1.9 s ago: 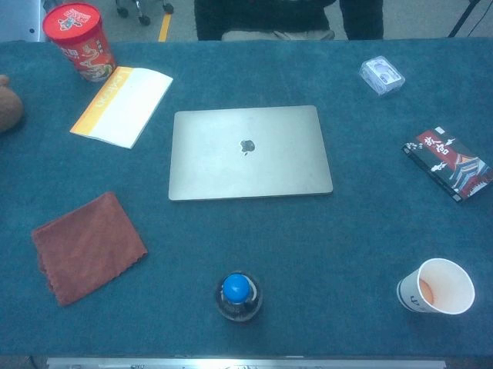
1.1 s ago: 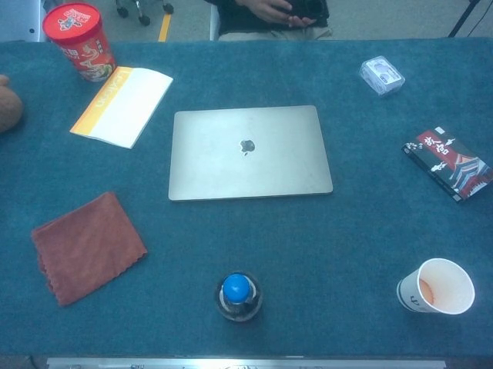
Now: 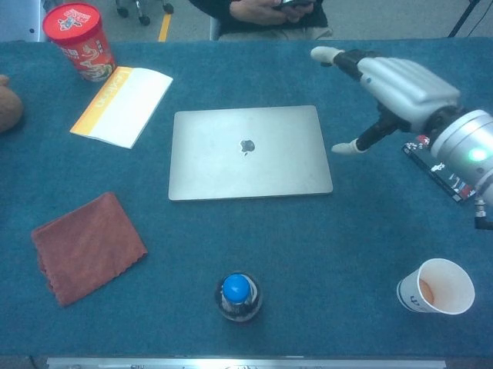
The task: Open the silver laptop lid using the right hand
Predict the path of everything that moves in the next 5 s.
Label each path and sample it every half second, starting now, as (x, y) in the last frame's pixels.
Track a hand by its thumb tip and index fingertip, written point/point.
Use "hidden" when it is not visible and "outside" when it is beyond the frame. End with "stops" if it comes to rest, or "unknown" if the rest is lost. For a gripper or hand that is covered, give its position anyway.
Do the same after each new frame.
silver laptop: (249, 152) (249, 152) (249, 152) (249, 152) (249, 152) (247, 146) (244, 138) (240, 133) (238, 130) stops
right robot hand: (333, 149)/(311, 53) (277, 181)/(244, 101) (255, 203)/(219, 132) (249, 204)/(213, 138) (246, 201)/(213, 136) (241, 190)/(211, 137) (235, 169)/(205, 122) (229, 150)/(197, 102) (225, 139)/(192, 91) (222, 133)/(189, 84) (219, 131)/(186, 83)
left robot hand: outside outside outside outside outside outside outside outside outside (60, 209)/(106, 152) (93, 208)/(138, 154)
human hand on the left: (280, 2)/(287, 15) (282, 4)/(288, 17) (284, 5)/(292, 17) (282, 8)/(292, 18) (273, 13)/(293, 20) (273, 14)/(294, 22) (268, 24)/(289, 27) (269, 19)/(283, 24) (271, 22)/(282, 23) (272, 28)/(283, 24) (273, 27)/(283, 24)
human hand on the right: (312, 5)/(291, 13) (310, 4)/(293, 15) (308, 2)/(291, 12) (303, 4)/(293, 17) (303, 7)/(297, 20) (303, 8)/(299, 22) (302, 10)/(303, 27) (303, 13)/(303, 32) (303, 13)/(308, 34) (302, 13)/(312, 34) (301, 12)/(313, 34)

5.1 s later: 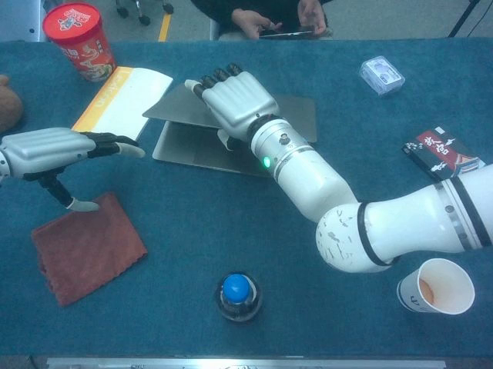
silver laptop: (234, 128) (234, 128) (235, 128) (235, 129) (237, 123) (238, 105) (241, 92) (243, 87) stops
right robot hand: (219, 131)/(186, 83) (217, 128)/(184, 81) (218, 126)/(185, 77) (219, 120)/(186, 71) (239, 88)/(210, 38) (269, 54)/(243, 6) (302, 27)/(282, 0) (328, 15)/(313, 0) (324, 12)/(314, 0) (371, 20)/(370, 0) (458, 32)/(478, 0)
left robot hand: (99, 207)/(144, 154) (119, 204)/(160, 157) (128, 205)/(168, 158) (131, 209)/(171, 163) (132, 210)/(172, 164) (132, 210)/(172, 164) (133, 210)/(172, 164) (131, 209)/(170, 163) (128, 201)/(165, 153) (88, 165)/(122, 105) (27, 137)/(39, 61)
human hand on the left: (273, 26)/(283, 24) (273, 26)/(283, 24) (265, 24)/(276, 13) (261, 15)/(266, 26) (260, 15)/(262, 27) (260, 16)/(259, 28) outside outside outside outside outside
human hand on the right: (301, 12)/(313, 34) (301, 12)/(313, 34) (301, 15)/(306, 31) (280, 10)/(285, 27) (278, 14)/(286, 26) outside outside outside outside (331, 6)/(327, 35) (352, 38)/(374, 41)

